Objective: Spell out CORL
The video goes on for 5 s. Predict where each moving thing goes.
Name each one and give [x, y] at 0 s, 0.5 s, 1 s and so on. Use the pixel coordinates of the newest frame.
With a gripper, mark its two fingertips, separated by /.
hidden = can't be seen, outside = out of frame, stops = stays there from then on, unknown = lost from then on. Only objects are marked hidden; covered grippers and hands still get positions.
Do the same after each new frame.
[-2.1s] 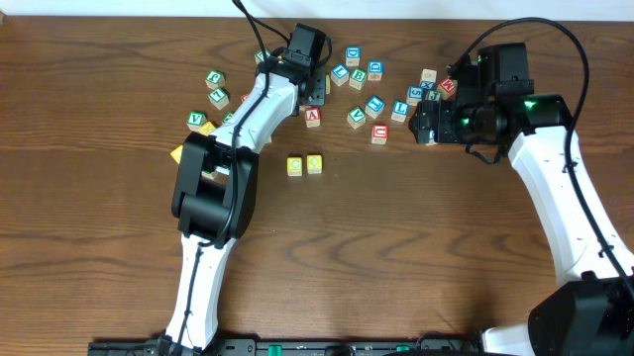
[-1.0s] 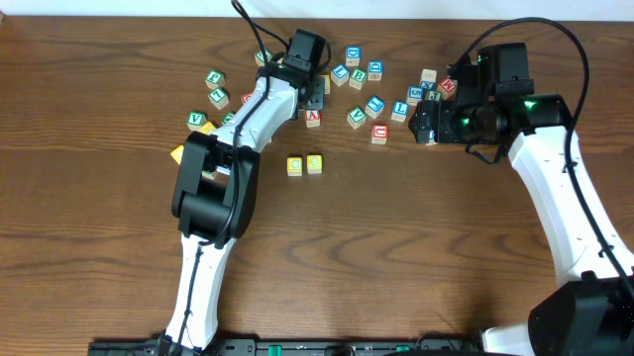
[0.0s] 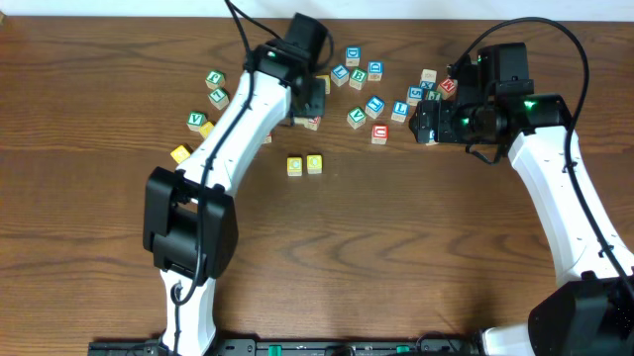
green R block: [301, 114] [325, 150] [331, 163] stops
robot's left gripper: [296, 103]/[307, 105] [328, 151]/[339, 153] [327, 151]/[337, 152] [323, 152]/[336, 152] [321, 152]/[339, 152] [319, 139]/[337, 141] [255, 107]/[276, 106] [216, 104]/[237, 101] [212, 105]/[239, 100] [200, 107]/[250, 99] [200, 107]/[250, 99]
robot's right gripper: [411, 123]/[458, 125] [411, 124]/[458, 125] [411, 125]/[458, 126] [411, 125]/[458, 127] [411, 125]/[458, 127] [411, 125]/[458, 127] [412, 117]/[452, 120] [397, 91]/[428, 96] [386, 105]/[409, 109] [388, 103]/[413, 107] [390, 109]/[407, 112]

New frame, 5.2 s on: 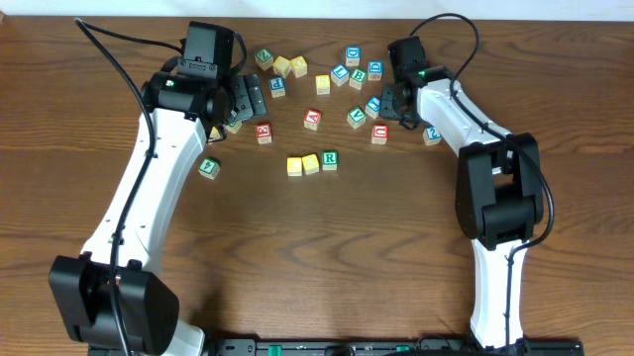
blue L block: hidden hidden [403, 107] [377, 132] [361, 147] hidden hidden hidden [350, 160] [353, 158] [355, 157]
robot's right gripper: [393, 109]/[406, 111] [397, 112]/[406, 113] [399, 105]/[408, 105] [368, 131]/[377, 131] [350, 146]/[359, 145] [348, 152]/[357, 152] [346, 153]/[357, 153] [341, 157]/[356, 156] [339, 161]/[358, 160] [362, 141]/[381, 143] [365, 135]/[377, 137]

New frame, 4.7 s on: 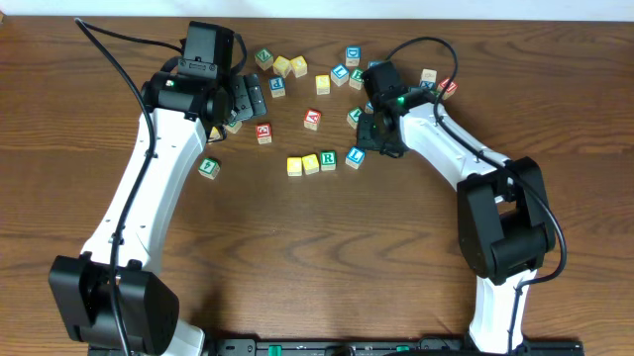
robot's left gripper: [200, 107]/[250, 99] [200, 107]/[250, 99] [200, 107]/[250, 99] [200, 106]/[250, 98] [205, 119]/[238, 113] [212, 156]/[221, 153] [249, 161]/[253, 160] [268, 172]/[270, 171] [288, 167]/[289, 166] [291, 159]/[293, 158] [290, 157]/[292, 157]
robot's right gripper: [365, 140]/[382, 142] [368, 136]/[380, 138] [390, 127]/[402, 130] [378, 150]/[390, 153] [364, 152]/[376, 154] [354, 151]/[367, 153] [355, 155]/[367, 157] [356, 159]/[369, 161] [355, 162]/[368, 163] [356, 164]/[368, 165] [357, 158]/[370, 160]

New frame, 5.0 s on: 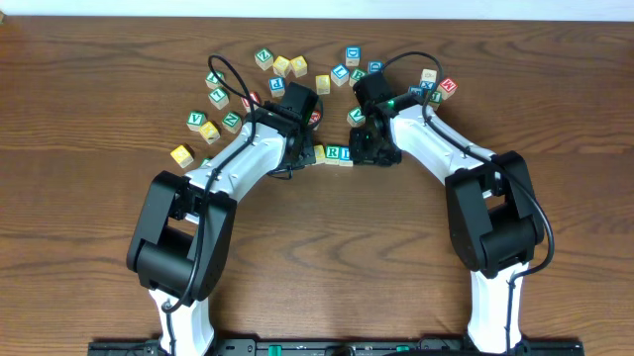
robot's left gripper: [290, 157]/[292, 157] [288, 149]/[289, 149] [288, 149]/[290, 148] [293, 151]/[295, 151] [294, 159]/[296, 159] [285, 157]/[289, 157] [265, 135]/[269, 135] [215, 121]/[219, 121] stops
robot's right gripper: [357, 158]/[370, 160] [355, 147]/[368, 148] [351, 147]/[364, 147] [355, 151]/[368, 151] [358, 160]/[370, 160] [359, 159]/[372, 159] [360, 124]/[362, 124] [312, 135]/[312, 135] [314, 145]/[314, 145] [316, 152]/[316, 152] [308, 143]/[310, 143]

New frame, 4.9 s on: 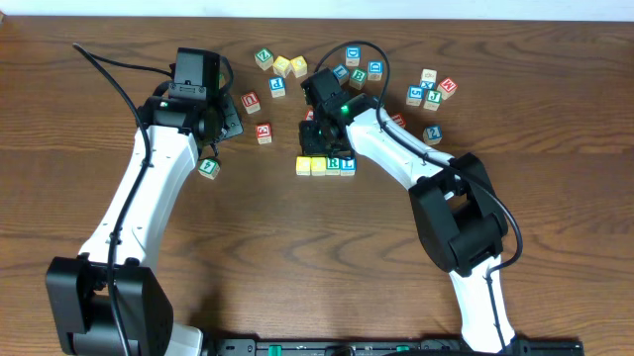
robot's left gripper: [214, 122]/[218, 121] [210, 122]/[214, 121] [182, 122]/[186, 121] [182, 125]/[186, 124] [182, 125]/[186, 124] [182, 125]/[186, 124] [182, 125]/[186, 124] [182, 125]/[186, 124] [182, 125]/[186, 124] [182, 126]/[186, 125] [192, 131]/[196, 130]
robot's right gripper: [311, 145]/[312, 144] [297, 145]/[298, 145] [288, 149]/[288, 149] [288, 161]/[288, 161] [291, 161]/[291, 161] [327, 141]/[328, 141] [365, 152]/[365, 152] [359, 157]/[361, 157] [357, 156]/[358, 156] [374, 149]/[377, 149] [379, 136]/[384, 137]

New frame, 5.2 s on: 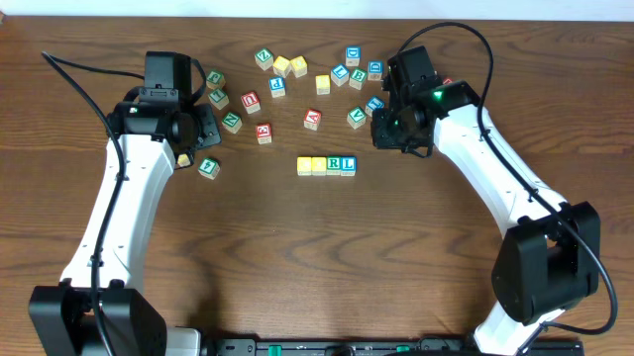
robot's left gripper: [190, 132]/[200, 131] [158, 126]/[208, 117] [156, 126]/[207, 117] stops
robot's right gripper: [375, 137]/[389, 137] [380, 133]/[420, 133] [394, 135]/[448, 134] [404, 143]/[459, 142] [416, 113]/[474, 111] [459, 144]/[515, 142] [459, 191]/[513, 188] [453, 203]/[506, 200] stops

